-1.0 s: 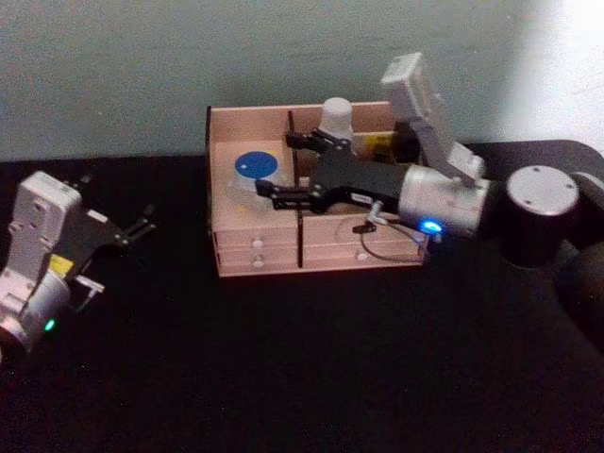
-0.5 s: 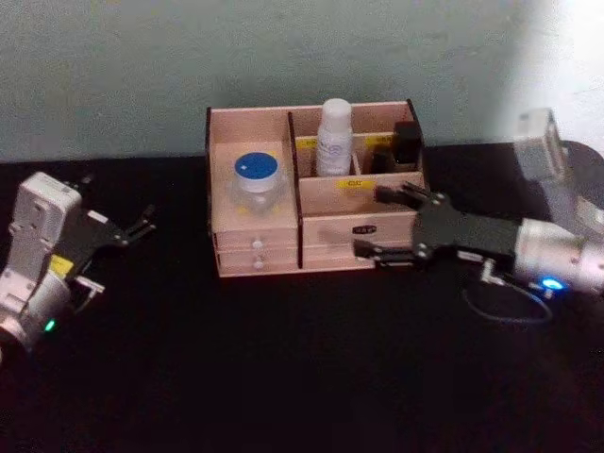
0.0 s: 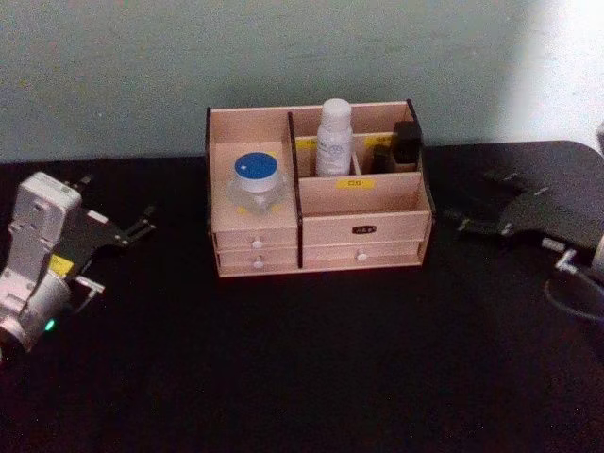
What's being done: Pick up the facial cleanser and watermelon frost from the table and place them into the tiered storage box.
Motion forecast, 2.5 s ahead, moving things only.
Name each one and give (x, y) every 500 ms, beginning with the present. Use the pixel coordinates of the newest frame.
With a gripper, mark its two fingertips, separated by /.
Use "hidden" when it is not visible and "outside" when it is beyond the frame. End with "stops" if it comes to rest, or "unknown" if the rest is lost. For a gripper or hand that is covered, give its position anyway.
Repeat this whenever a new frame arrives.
robot's right gripper: (459, 205)/(499, 171) (493, 186)/(547, 170) (474, 207)/(527, 192) stops

